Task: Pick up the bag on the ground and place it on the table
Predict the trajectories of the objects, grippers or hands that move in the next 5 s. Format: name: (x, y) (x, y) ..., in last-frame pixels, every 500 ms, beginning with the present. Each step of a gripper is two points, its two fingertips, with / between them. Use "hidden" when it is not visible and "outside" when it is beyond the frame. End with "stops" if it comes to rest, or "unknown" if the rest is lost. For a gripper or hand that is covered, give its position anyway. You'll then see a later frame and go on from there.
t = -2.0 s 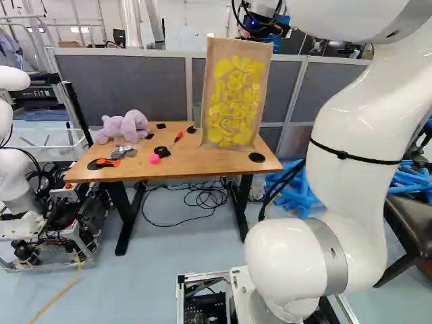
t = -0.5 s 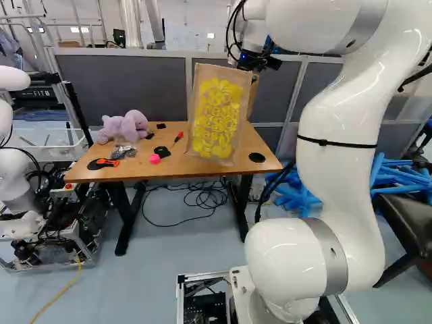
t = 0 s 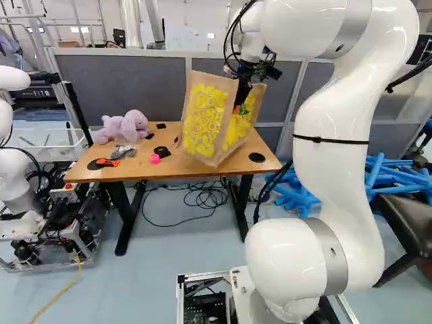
burlap tote bag with yellow lemon print: (221, 117) (225, 121) (229, 125) stops
robot's right gripper: (232, 113)/(233, 115) (235, 119)/(235, 120) (238, 123)/(238, 124) (238, 125)/(238, 127) (237, 119)/(240, 129) (237, 114)/(241, 127) (238, 108)/(243, 122) (239, 102)/(244, 116) (240, 95)/(245, 109) (241, 89)/(246, 102) (241, 86)/(246, 100)

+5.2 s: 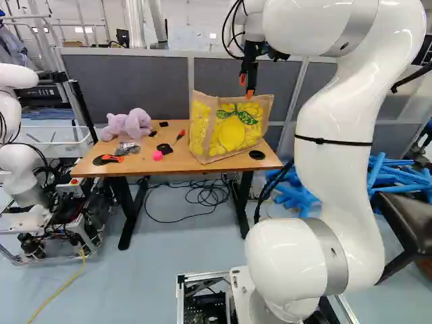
burlap tote bag with yellow lemon print: (229, 126) (228, 121) (227, 115) (226, 109) stops
robot's right gripper: (241, 86)/(246, 100) (241, 86)/(246, 100) (241, 86)/(246, 100) (241, 86)/(246, 100) (241, 86)/(246, 100) (241, 86)/(246, 100) (240, 87)/(246, 102) (238, 90)/(246, 106) (234, 93)/(245, 111) (230, 99)/(245, 118) (226, 108)/(246, 125)

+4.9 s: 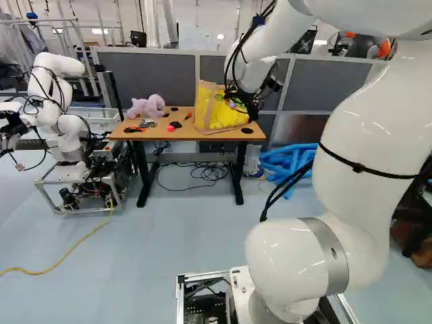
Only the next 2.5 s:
robot's right gripper: (227, 106)/(245, 124) (224, 116)/(246, 130) (223, 126)/(248, 135) (222, 135)/(250, 139) (223, 141)/(252, 142) (223, 145)/(253, 144)

